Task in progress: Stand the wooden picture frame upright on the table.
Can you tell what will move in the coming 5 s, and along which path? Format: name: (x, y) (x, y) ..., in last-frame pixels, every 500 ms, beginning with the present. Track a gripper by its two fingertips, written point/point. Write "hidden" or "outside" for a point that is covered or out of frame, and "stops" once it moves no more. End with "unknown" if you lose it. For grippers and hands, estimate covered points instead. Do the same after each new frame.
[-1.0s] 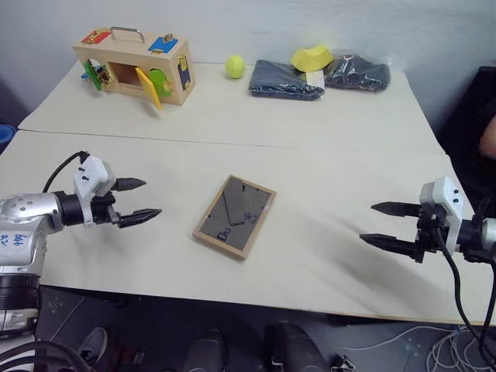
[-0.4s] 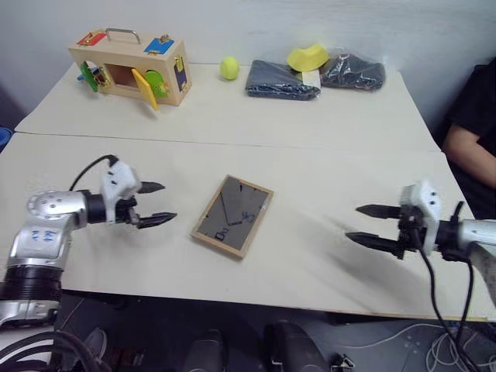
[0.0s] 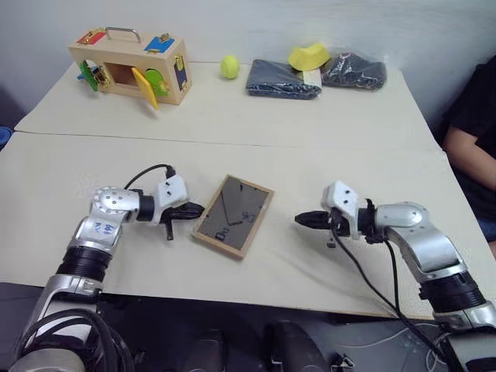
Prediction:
wooden picture frame: (233, 216) (264, 221) (270, 225) (266, 225) (255, 227) (241, 210) (244, 198) (246, 193) (244, 190) (242, 188) (242, 185)
left gripper: (204, 208)/(205, 211) (235, 217)/(235, 222) (229, 230)/(230, 238) (244, 235)/(240, 238) (252, 241)/(247, 244) (241, 226)/(237, 230) (243, 216)/(239, 219) (244, 211)/(240, 215) (242, 208)/(238, 213) (240, 207)/(237, 212) (225, 199)/(226, 209)
right gripper: (295, 217)/(295, 220) (297, 215)/(297, 218) (301, 222)/(301, 225) (296, 228)/(296, 232) (285, 232)/(285, 235) (287, 192)/(284, 213) (256, 179)/(250, 209) (248, 179)/(241, 219) (288, 157)/(281, 199) (260, 158)/(262, 179) (253, 169)/(254, 179)

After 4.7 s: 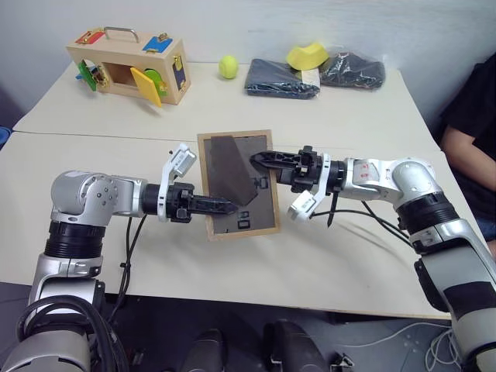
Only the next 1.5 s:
wooden picture frame: (239, 185) (244, 184) (250, 183) (253, 182)
left gripper: (239, 207)/(235, 212) (216, 193)/(220, 207) (193, 179)/(205, 203) (180, 171)/(197, 201)
right gripper: (250, 159)/(253, 170) (255, 175)/(255, 185) (260, 191)/(257, 199) (263, 198)/(255, 212)

